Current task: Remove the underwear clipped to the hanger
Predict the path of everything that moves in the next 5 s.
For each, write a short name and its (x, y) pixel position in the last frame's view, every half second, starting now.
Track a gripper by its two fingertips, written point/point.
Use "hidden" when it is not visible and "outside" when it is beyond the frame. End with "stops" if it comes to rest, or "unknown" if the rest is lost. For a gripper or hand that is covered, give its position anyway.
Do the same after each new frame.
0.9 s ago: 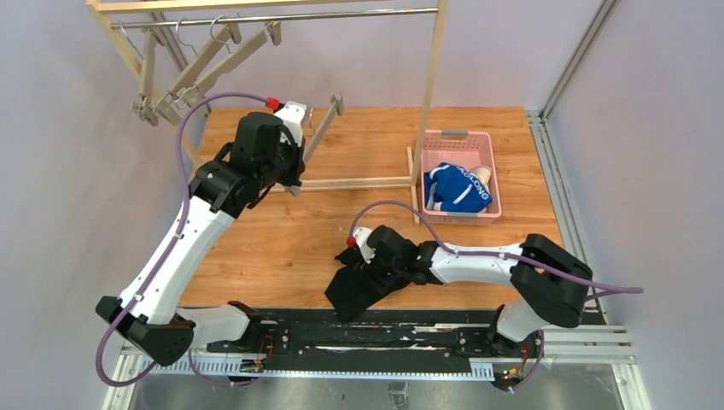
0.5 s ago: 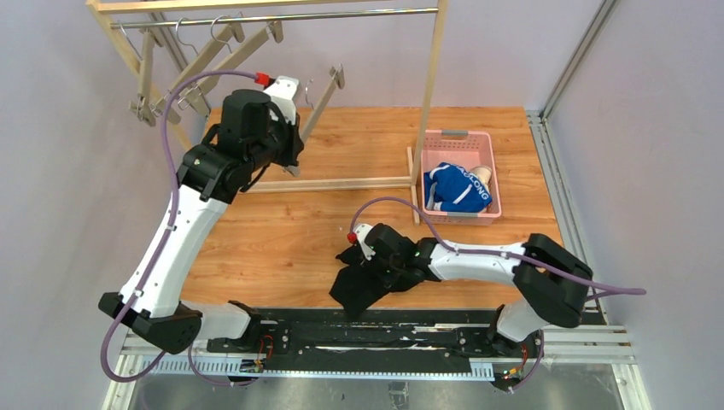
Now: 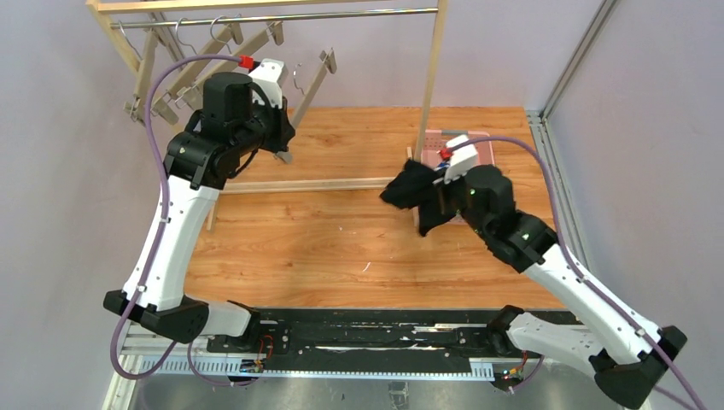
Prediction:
black underwear: (421, 196) (446, 166) stops
wooden clip hanger: (305, 103) (306, 101) (305, 88) (301, 71) (293, 61) (290, 58) (291, 55) (292, 54) (281, 65) stops
robot's left gripper: (292, 131)/(292, 131) (291, 126)/(292, 126) (291, 125)/(292, 125) (287, 102)/(288, 102) (279, 96)/(280, 96) (277, 97)/(278, 97) (281, 87)/(282, 87) (278, 82)/(284, 83) (254, 82)/(281, 87) (234, 125)/(261, 130) (229, 189)/(252, 192)
robot's right gripper: (436, 183)/(438, 182) (472, 146)/(474, 146) (464, 141)/(466, 141) (450, 174)/(463, 172) (459, 162)/(482, 159) (465, 160)/(492, 157) (465, 165)/(493, 161) (466, 164)/(495, 161) (473, 166)/(503, 165) (505, 160)/(540, 162) (531, 180)/(570, 184)

